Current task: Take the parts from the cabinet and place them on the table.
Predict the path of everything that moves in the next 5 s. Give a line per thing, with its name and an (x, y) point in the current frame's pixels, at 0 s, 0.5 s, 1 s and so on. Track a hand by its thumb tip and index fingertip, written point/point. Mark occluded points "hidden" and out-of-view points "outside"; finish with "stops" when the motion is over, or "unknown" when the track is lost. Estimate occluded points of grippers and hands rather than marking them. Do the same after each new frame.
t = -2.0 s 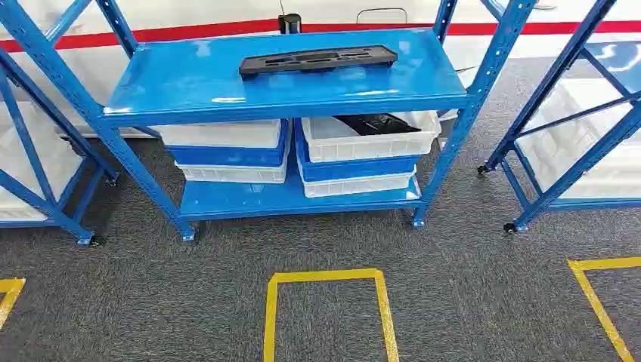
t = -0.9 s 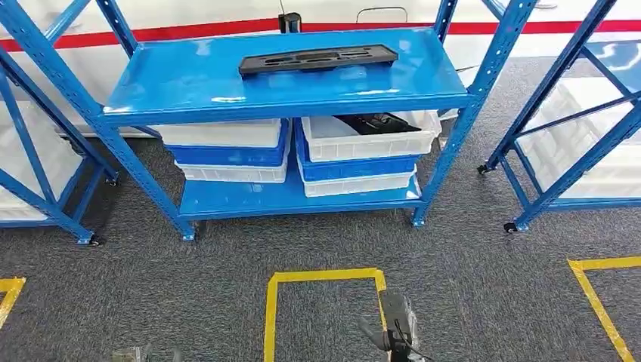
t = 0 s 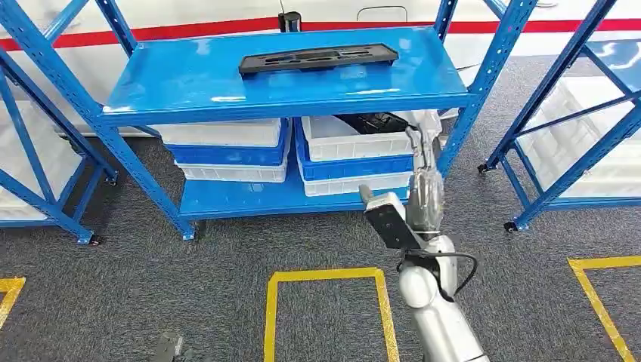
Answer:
black plastic license plate holder: (317, 59) (317, 59) (321, 59) (325, 58) (322, 58) (295, 61) (287, 69) (269, 80) (267, 99) (253, 127) (243, 148)
right robot hand: (363, 187)/(409, 128) (369, 101)/(418, 16) (362, 88)/(404, 14) (356, 76)/(390, 12) (350, 66)/(379, 11) (349, 68)/(376, 13) (350, 68)/(376, 14) (352, 70)/(379, 16) (354, 70)/(382, 16) (353, 70)/(381, 17) (348, 75)/(373, 22)
left robot hand: (189, 351)/(172, 338) (209, 342)/(194, 330) (202, 346)/(187, 334) (195, 350)/(181, 337) (189, 353)/(175, 340) (186, 354)/(173, 342) (182, 356)/(169, 344) (186, 356)/(173, 343) (182, 357)/(168, 345) outside outside

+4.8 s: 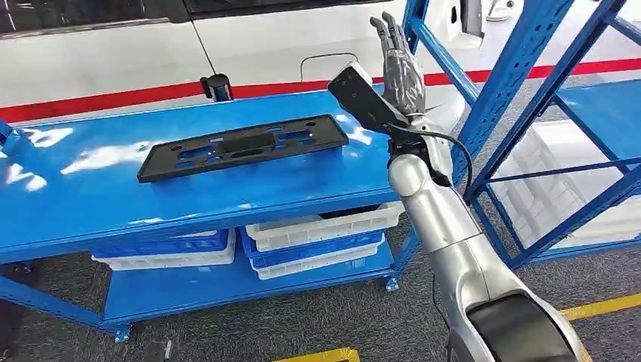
black plastic license plate holder: (244, 146) (242, 152) (240, 157) (243, 157) (243, 158) (244, 159) (233, 172) (228, 183) (231, 188) stops
right robot hand: (347, 72)/(372, 19) (349, 80)/(374, 26) (338, 101)/(357, 44) (282, 160)/(281, 95) (283, 153)/(285, 87) (283, 145)/(288, 78) (292, 147)/(300, 80) (301, 148)/(311, 81) (304, 148)/(315, 84) (276, 176)/(280, 113) (246, 201)/(246, 141)

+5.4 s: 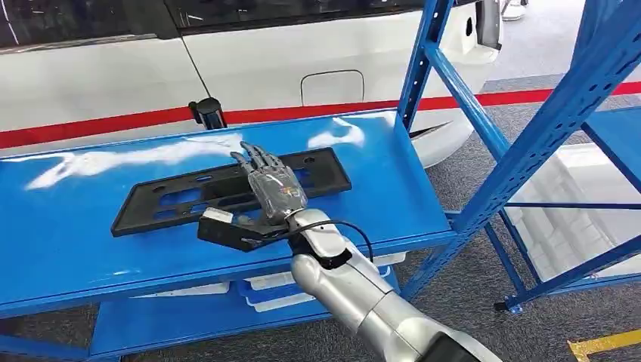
black plastic license plate holder: (232, 189) (232, 188) (232, 187) (222, 179) (178, 146) (143, 87) (149, 71) (154, 55) (223, 39) (307, 22) (322, 32)
right robot hand: (231, 211)/(232, 154) (256, 204)/(258, 157) (281, 196)/(283, 159) (299, 190)/(299, 161) (288, 188)/(279, 160) (288, 158)/(276, 127) (295, 153)/(284, 119) (302, 148)/(291, 112) (331, 139)/(326, 102) (365, 130)/(369, 92) (386, 139)/(391, 102)

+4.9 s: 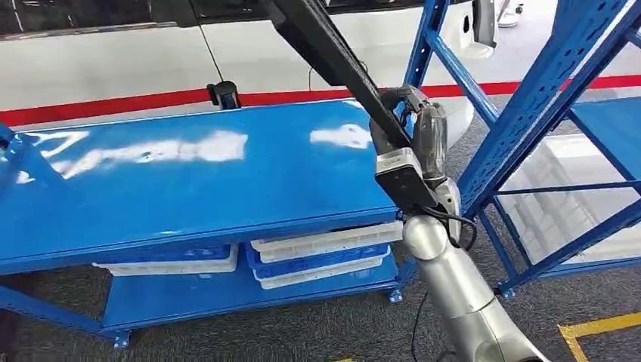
black plastic license plate holder: (319, 30) (335, 40) (297, 42) (321, 46) (345, 50) (372, 56) (398, 60) (418, 58) (426, 56) (427, 53) (421, 53)
right robot hand: (382, 135)/(387, 98) (405, 157)/(411, 119) (386, 153)/(391, 117) (389, 154)/(395, 120) (392, 154)/(399, 123) (415, 167)/(423, 137) (434, 178)/(443, 148) (433, 178)/(446, 147) (432, 174)/(446, 144) (431, 167)/(445, 138) (429, 165)/(443, 137)

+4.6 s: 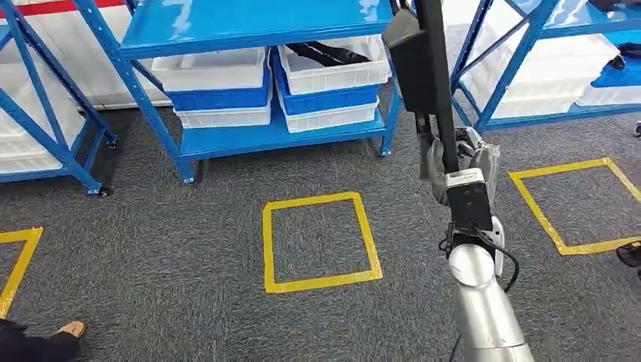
black plastic license plate holder: (427, 52) (420, 53) (418, 54) (422, 53) (436, 53) (447, 54) (450, 57) (444, 66) (457, 86) (463, 90) (467, 88)
right robot hand: (431, 166)/(445, 137) (429, 165)/(442, 136) (428, 164)/(441, 135) (429, 163)/(442, 135) (436, 164)/(449, 136) (444, 166)/(457, 138) (449, 169)/(463, 140) (472, 175)/(484, 146) (496, 191)/(507, 164) (502, 195)/(514, 168) (508, 195)/(520, 167)

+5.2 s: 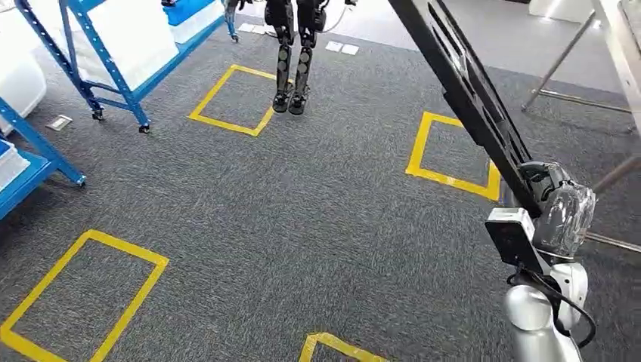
black plastic license plate holder: (469, 90) (478, 82) (470, 88) (463, 92) (459, 92) (466, 95) (477, 103) (482, 103) (480, 93) (464, 88) (457, 86)
right robot hand: (513, 197)/(524, 168) (517, 185)/(529, 158) (515, 193)/(526, 167) (513, 197)/(524, 171) (516, 202)/(525, 175) (525, 202)/(533, 174) (534, 210)/(544, 183) (536, 212)/(547, 184) (540, 203)/(553, 173) (530, 190)/(541, 158) (523, 185)/(533, 153)

